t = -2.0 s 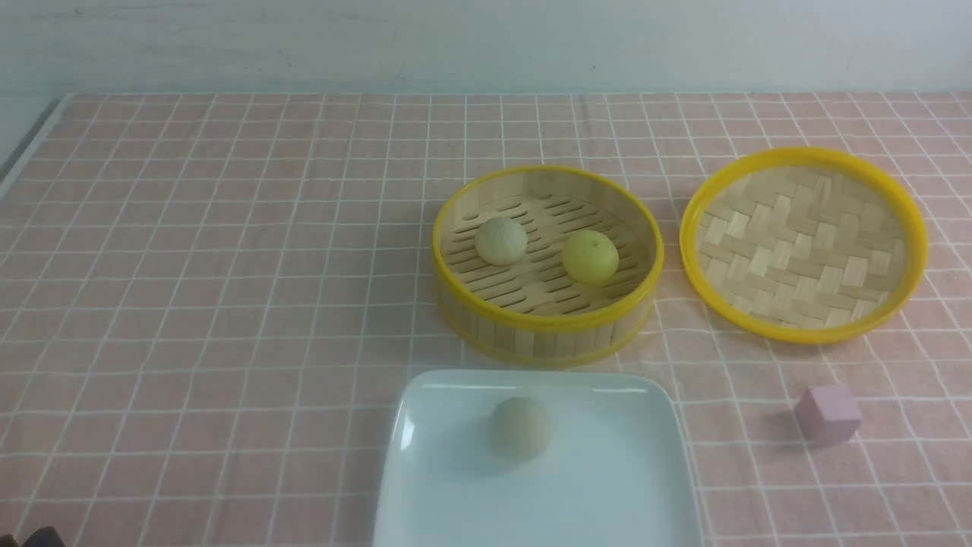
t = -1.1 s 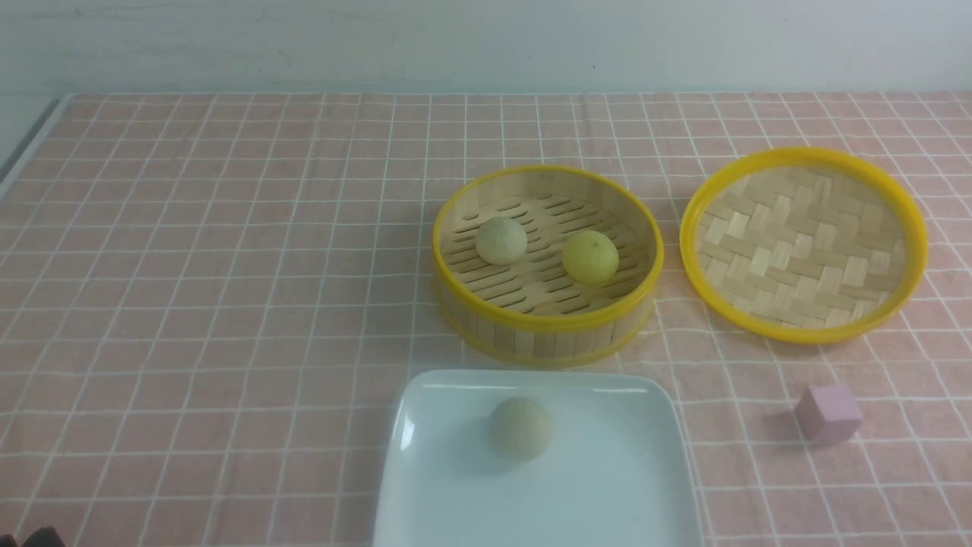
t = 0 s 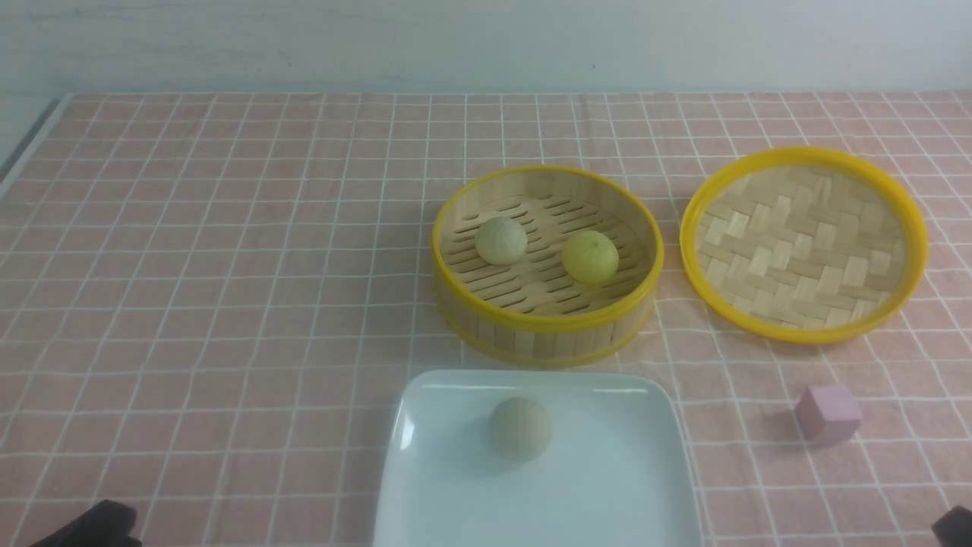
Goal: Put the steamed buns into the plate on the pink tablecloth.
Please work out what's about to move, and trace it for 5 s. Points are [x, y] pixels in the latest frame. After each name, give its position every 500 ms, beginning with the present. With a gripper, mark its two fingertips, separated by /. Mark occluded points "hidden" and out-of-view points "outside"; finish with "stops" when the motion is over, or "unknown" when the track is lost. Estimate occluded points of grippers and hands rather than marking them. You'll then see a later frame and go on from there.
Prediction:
yellow steamed bun: [589, 257] [589, 257] [589, 257] [597, 242] [604, 226] [633, 258] [640, 431] [635, 500] stops
robot's left gripper: [119, 544]/[115, 516] [13, 414]/[15, 412] outside outside outside [184, 545]/[192, 544] [182, 545]/[194, 543] [192, 501]/[204, 496] [386, 337]/[397, 336] [468, 218]/[499, 217] [487, 236]/[509, 236]
robot's right gripper: [952, 523]/[960, 543] outside [816, 408]/[820, 408] [606, 246]/[638, 236] [591, 252]/[603, 249] [666, 279]/[668, 278] [605, 473]/[638, 454] [917, 357]/[920, 356] outside outside outside

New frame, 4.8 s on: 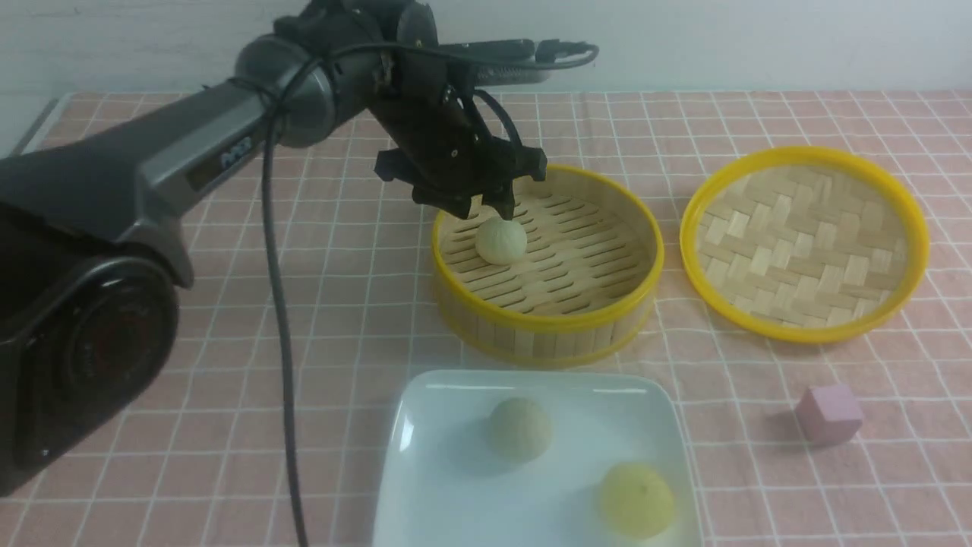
white steamed bun: [501, 240] [488, 239] [480, 346] [472, 453] [463, 504] stops
robot's left gripper: [476, 211]/[516, 211] [493, 227]/[495, 227] [336, 152]/[340, 153] [441, 458]/[448, 460] [464, 424]/[513, 431] [487, 412]/[492, 413] [487, 412]/[488, 412] [482, 409]/[483, 409] [466, 346]/[468, 346] [333, 287]/[336, 288] [282, 303]/[287, 304]

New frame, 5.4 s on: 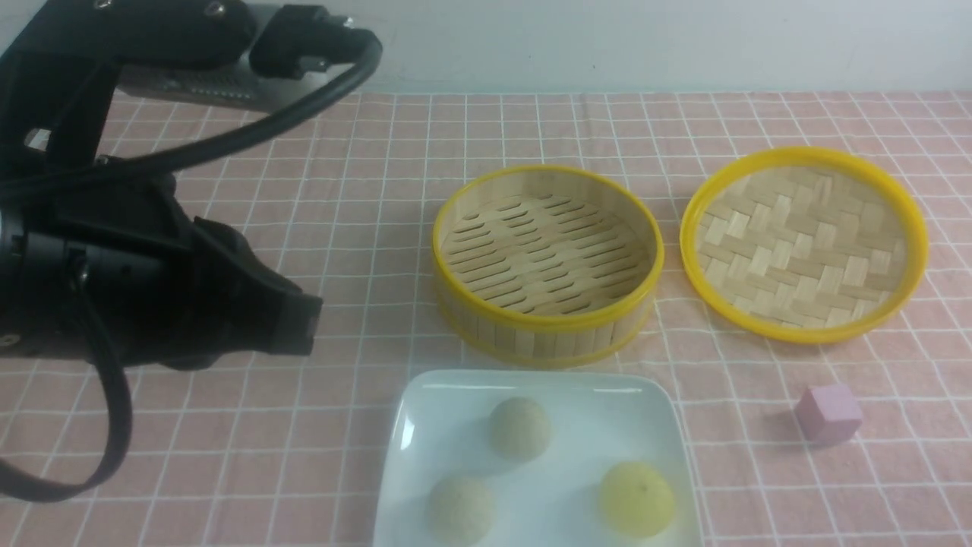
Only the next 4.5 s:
robot's left gripper: [281, 300]/[286, 301] [267, 306]/[274, 308] [90, 337]/[98, 339] [211, 419]/[213, 419] [236, 451]/[240, 452] [188, 458]/[194, 461] [17, 534]/[28, 533] outside stops

